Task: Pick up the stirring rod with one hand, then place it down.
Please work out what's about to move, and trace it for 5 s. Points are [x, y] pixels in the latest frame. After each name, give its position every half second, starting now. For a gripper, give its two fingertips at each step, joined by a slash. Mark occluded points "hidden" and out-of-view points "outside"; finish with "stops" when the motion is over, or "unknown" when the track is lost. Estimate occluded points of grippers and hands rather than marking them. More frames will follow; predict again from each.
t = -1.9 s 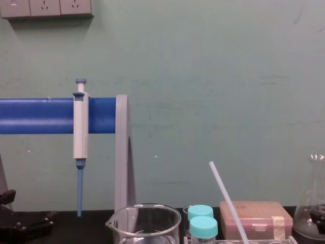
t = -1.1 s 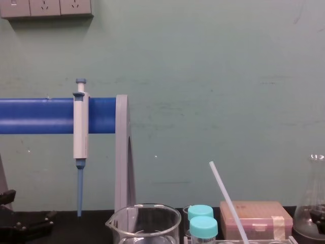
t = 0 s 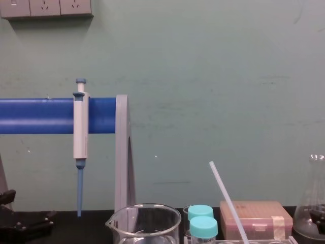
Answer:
white translucent stirring rod: [239, 225] [239, 225] [239, 225] [239, 225] [239, 225] [239, 225] [239, 225] [239, 225] [239, 225] [243, 223] [242, 215]
right black gripper: [311, 215]/[324, 209] [287, 192]/[309, 185] [263, 170]/[293, 161] [225, 160]/[258, 152] [209, 176]/[243, 168] [204, 190]/[238, 182] [204, 194]/[238, 185] [206, 194]/[235, 186] [213, 191]/[229, 187] [220, 189]/[227, 188] [220, 181]/[227, 180]

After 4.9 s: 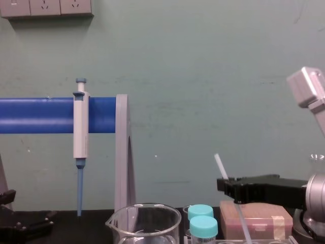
white translucent stirring rod: [242, 218] [244, 196] [261, 133] [269, 123] [277, 113] [283, 107] [282, 111] [282, 115] [283, 119] [276, 124] [263, 152]
right black gripper: [219, 185]/[226, 183] [225, 160]/[232, 158] [247, 94]/[254, 92] [255, 84]/[262, 83] [262, 75]/[270, 74] [268, 69]/[276, 68] [267, 74]/[275, 72] [267, 78]/[274, 76] [267, 82]/[275, 80] [261, 86]/[269, 85] [247, 114]/[255, 112]

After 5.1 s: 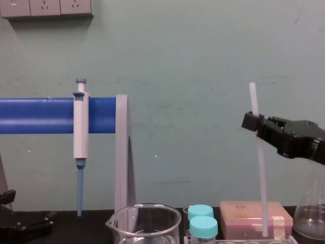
white translucent stirring rod: [261, 159] [253, 174] [246, 187] [243, 201] [243, 214] [247, 216] [249, 218] [243, 222] [241, 224] stops
right black gripper: [245, 121]/[252, 119] [239, 135]/[246, 133] [231, 148]/[239, 146] [228, 164]/[235, 162] [227, 179]/[234, 176] [230, 182]/[237, 179] [230, 183]/[239, 180] [223, 185]/[240, 177] [238, 194]/[258, 185] [267, 207]/[288, 198] [297, 221]/[318, 212]

